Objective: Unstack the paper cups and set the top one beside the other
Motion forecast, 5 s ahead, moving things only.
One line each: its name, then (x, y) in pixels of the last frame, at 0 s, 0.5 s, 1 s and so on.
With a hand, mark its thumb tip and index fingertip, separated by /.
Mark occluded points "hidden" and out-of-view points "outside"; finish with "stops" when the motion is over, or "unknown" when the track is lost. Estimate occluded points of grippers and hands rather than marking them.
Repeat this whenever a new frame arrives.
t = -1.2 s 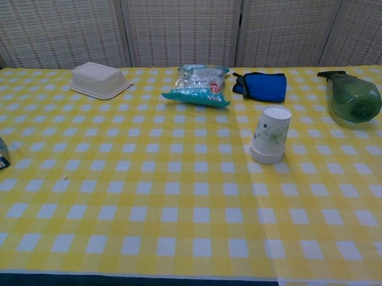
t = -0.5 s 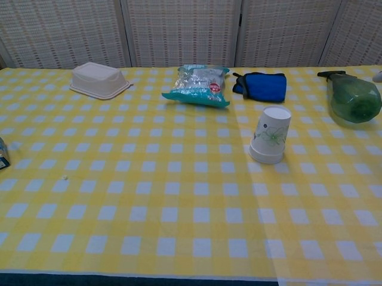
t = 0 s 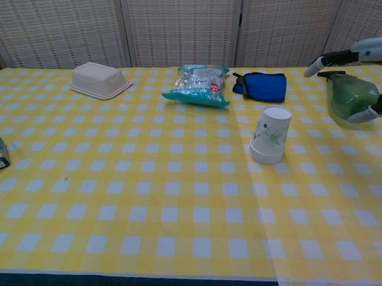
white paper cup with green flower: (272, 131) (272, 131) (272, 131) (272, 131) (271, 126) (272, 110) (263, 92) (236, 101) (215, 127) (212, 134) (214, 138)
five-fingered robot hand: (349, 120)/(306, 75) (303, 113)/(264, 76) (293, 123)/(258, 93) (285, 125)/(259, 104) (281, 121)/(262, 105) (283, 104)/(264, 88) (277, 84)/(256, 68) (247, 94)/(228, 79) (221, 122)/(206, 107) (216, 130)/(202, 116) (219, 133)/(198, 108)

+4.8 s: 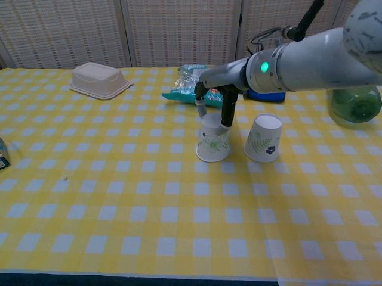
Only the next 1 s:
five-fingered robot hand: (216, 133)/(204, 119) (224, 133)/(190, 91) (293, 95)/(249, 31)

